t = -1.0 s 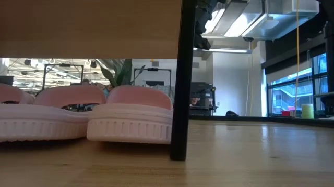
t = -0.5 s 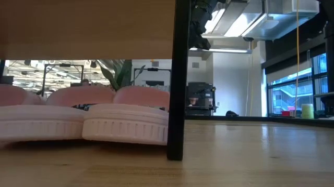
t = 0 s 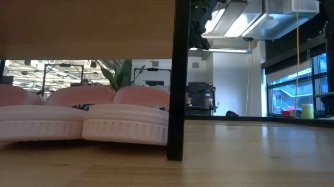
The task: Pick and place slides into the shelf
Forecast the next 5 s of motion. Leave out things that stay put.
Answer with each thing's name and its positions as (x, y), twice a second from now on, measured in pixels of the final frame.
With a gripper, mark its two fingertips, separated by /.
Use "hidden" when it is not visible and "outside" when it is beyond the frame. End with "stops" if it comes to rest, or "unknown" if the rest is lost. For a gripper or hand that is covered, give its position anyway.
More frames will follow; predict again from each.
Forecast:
right gripper: (164, 46)/(157, 41) (170, 46)/(159, 39) (176, 22)/(166, 12) outside outside outside outside (262, 10)/(264, 7) (262, 22)/(263, 19) (255, 39)/(256, 37) (256, 42)/(257, 39)

